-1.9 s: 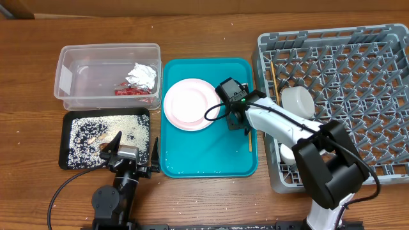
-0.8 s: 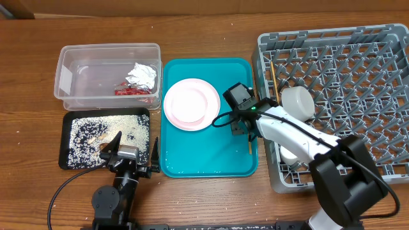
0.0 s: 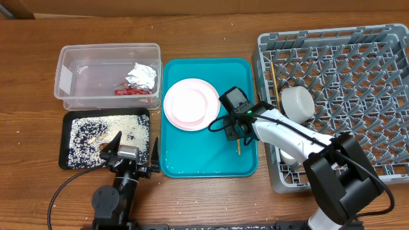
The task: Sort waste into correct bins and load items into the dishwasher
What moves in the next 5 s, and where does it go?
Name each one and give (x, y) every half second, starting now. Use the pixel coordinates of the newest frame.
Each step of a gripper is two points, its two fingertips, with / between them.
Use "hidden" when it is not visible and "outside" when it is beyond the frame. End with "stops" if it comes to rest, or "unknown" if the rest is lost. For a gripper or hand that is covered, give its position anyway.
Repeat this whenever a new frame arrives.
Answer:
wooden chopstick: (236, 120) (234, 120) (238, 88) (277, 96) stops
small pink bowl: (189, 105) (189, 105) (189, 105) (189, 105) (189, 105) (190, 106) (276, 84) (345, 68) (342, 77) (340, 86) (353, 98)
robot's right gripper: (236, 129)/(240, 128) (237, 131)/(238, 131) (246, 95)/(246, 95) (277, 88)/(282, 88) (219, 95)/(236, 91) (207, 109)/(210, 109) (277, 73)/(277, 73) (371, 97)/(371, 97) (361, 104)/(361, 105) (349, 94)/(350, 94) (358, 97)/(360, 97)

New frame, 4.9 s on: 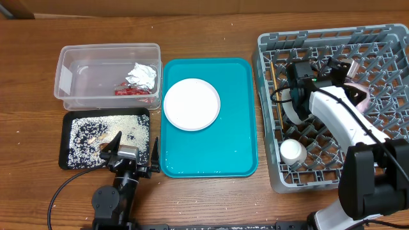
small pink bowl: (353, 97) (352, 103) (347, 103) (348, 103) (349, 101) (365, 77) (352, 75) (337, 84) (322, 93) (318, 96) (317, 97)
robot's right gripper: (363, 97)/(365, 97) (346, 94)/(346, 94) (368, 78)/(383, 94) (358, 105)/(367, 122) (356, 121)/(356, 122) (386, 97)/(386, 97) (368, 91)/(368, 91) (356, 101)/(357, 101) (327, 97)/(337, 99) (238, 88)/(256, 91) (219, 106)/(233, 111)

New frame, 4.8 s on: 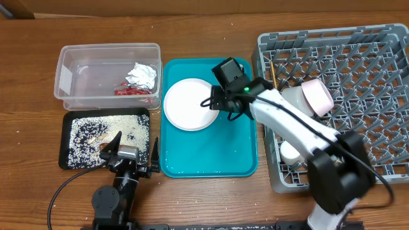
pale pink plate: (192, 104) (193, 109) (209, 96) (318, 58) (384, 61) (374, 72) (354, 72) (334, 71) stops
robot's right gripper: (215, 100)/(233, 103) (216, 115)/(222, 117) (233, 114)/(233, 114) (366, 73)/(366, 73) (405, 96)/(406, 97) (380, 91)/(381, 91) (367, 89)/(367, 89) (339, 84)/(345, 83) (327, 86)/(347, 88) (253, 101)/(283, 96) (232, 129)/(262, 114)

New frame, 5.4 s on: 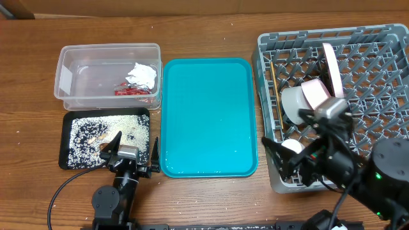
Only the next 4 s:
robot's right gripper: (264, 138)/(299, 114) (258, 139)/(290, 116) (257, 154)/(285, 134) (261, 146)/(290, 129) stops

